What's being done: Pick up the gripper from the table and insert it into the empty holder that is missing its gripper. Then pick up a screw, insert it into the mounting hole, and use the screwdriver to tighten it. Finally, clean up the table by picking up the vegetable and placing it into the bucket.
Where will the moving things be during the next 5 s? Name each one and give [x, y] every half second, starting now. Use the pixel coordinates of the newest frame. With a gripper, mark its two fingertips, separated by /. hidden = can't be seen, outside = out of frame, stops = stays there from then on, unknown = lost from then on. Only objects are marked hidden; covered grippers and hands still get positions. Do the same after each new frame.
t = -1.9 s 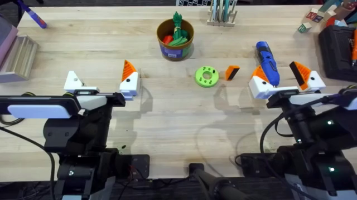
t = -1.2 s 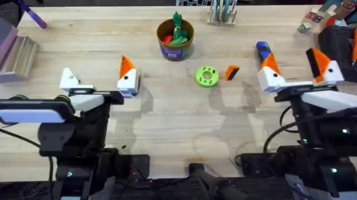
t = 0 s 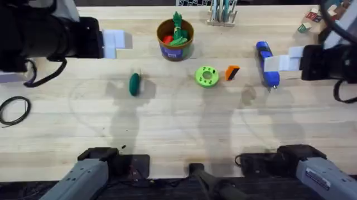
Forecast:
robot's left gripper: [87, 40]/[123, 40] [94, 56]/[127, 56] [107, 75]/[138, 75] [121, 83]/[146, 83] [128, 85]/[147, 85] [142, 84]/[142, 84] [143, 85]/[143, 85] [137, 70]/[137, 70] [132, 65]/[132, 65] [118, 65]/[146, 64] [118, 57]/[147, 58]

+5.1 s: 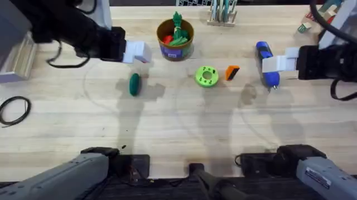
robot's left gripper: [116, 58]/[145, 59] [106, 39]/[139, 45] [104, 21]/[138, 32] [99, 21]/[138, 38] [118, 29]/[154, 53] [123, 45]/[158, 69] [135, 49]/[168, 78] [151, 65]/[174, 89] [156, 75]/[176, 96] [158, 81]/[177, 100] [160, 80]/[179, 106]

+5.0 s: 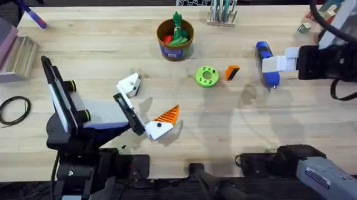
robot's left gripper: [160, 80]/[179, 106] [163, 83]/[181, 110] [164, 84]/[181, 111] [166, 86]/[182, 113] stops
robot's right gripper: [267, 65]/[299, 63] [267, 65]/[299, 63] [267, 65]/[299, 63] [267, 65]/[299, 63] [267, 65]/[299, 63] [267, 65]/[299, 63] [267, 65]/[299, 63] [267, 65]/[299, 63] [267, 65]/[299, 63] [265, 62]/[295, 64] [246, 62]/[274, 64]

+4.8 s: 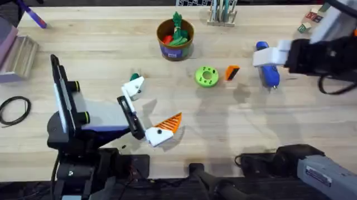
orange gripper finger with black pad: [232, 73] [232, 73] [232, 73] [232, 73] [232, 73] [232, 73] [232, 73] [232, 73] [232, 72] [233, 66] [236, 44]
robot's right gripper: [256, 61]/[284, 64] [236, 58]/[265, 58] [233, 64]/[262, 63] [232, 68]/[259, 67] [228, 69]/[253, 67] [226, 66]/[248, 66] [226, 68]/[248, 68] [227, 69]/[243, 69] [234, 69]/[234, 69] [235, 64]/[235, 64] [240, 34]/[240, 34]

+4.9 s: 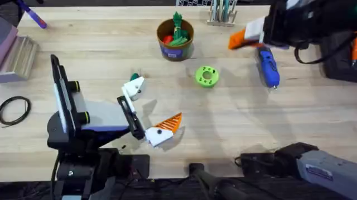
orange gripper finger with black pad: [239, 41] [222, 55] [204, 68] [188, 80] [175, 86] [162, 91] [155, 90] [153, 89] stops
robot's right gripper: [245, 40]/[245, 40] [206, 45]/[206, 45] [203, 58]/[203, 58] [199, 82]/[199, 82] [185, 81]/[185, 81] [169, 87]/[169, 87] [165, 89]/[165, 89] [162, 84]/[162, 84] stops

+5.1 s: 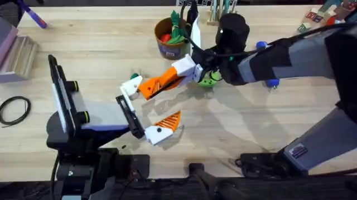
orange gripper finger with black pad: [152, 88] [151, 87] [153, 88] [154, 88] [156, 89] [155, 87] [155, 85] [156, 89] [157, 93] stops
robot's right gripper: [161, 84]/[161, 84] [160, 83]/[160, 83] [160, 83]/[160, 83] [163, 85]/[163, 85] [164, 86]/[164, 86] [164, 84]/[164, 84] [164, 81]/[164, 81] [164, 83]/[164, 83] [165, 91]/[165, 91] [166, 92]/[166, 92] [164, 88]/[164, 88]

